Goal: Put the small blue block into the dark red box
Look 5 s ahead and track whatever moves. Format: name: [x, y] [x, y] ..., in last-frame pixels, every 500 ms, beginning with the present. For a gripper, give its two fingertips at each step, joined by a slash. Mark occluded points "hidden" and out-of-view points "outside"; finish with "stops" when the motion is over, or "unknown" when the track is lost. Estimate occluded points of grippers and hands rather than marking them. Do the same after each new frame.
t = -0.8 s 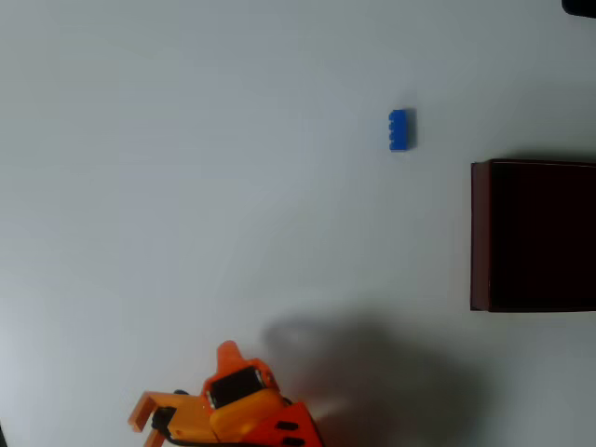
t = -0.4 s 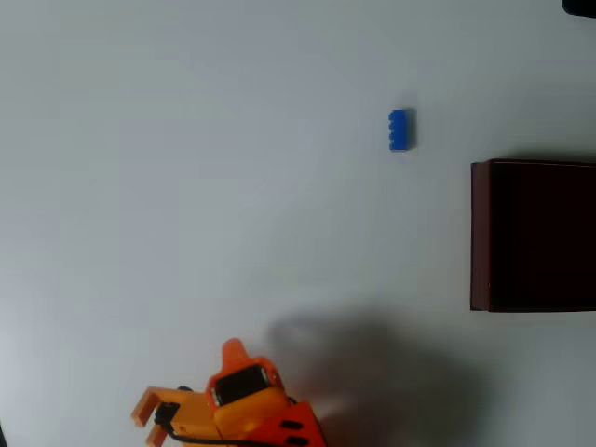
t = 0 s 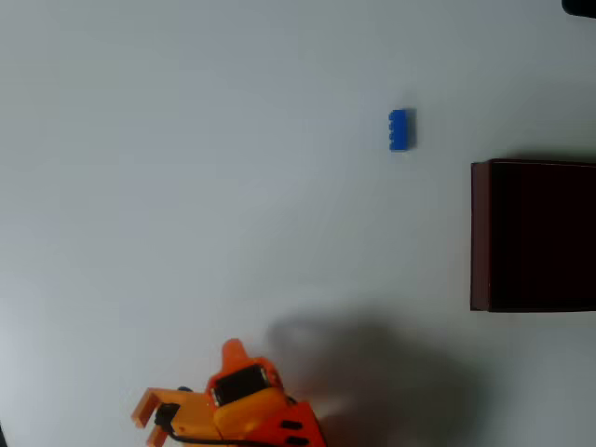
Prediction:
small blue block: [399, 130] [399, 130] [399, 130] [399, 130] hidden hidden hidden hidden hidden hidden [547, 242]
orange robot gripper: [233, 340]/[228, 350] [250, 315]/[238, 336] [378, 267]/[336, 287] [426, 220]/[374, 222] [426, 168]/[379, 168] [426, 146]/[383, 148] [417, 132]/[387, 134] [412, 124]/[393, 125] [458, 136]/[440, 139] [573, 203]/[554, 208] [579, 237]/[548, 243]

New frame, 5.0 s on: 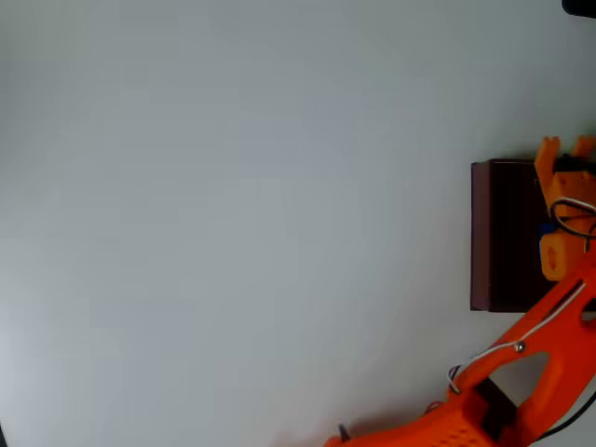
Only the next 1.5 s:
orange robot gripper: [579, 237]/[548, 243] [562, 275]/[525, 287] [355, 318]/[340, 329] [231, 344]/[228, 355]

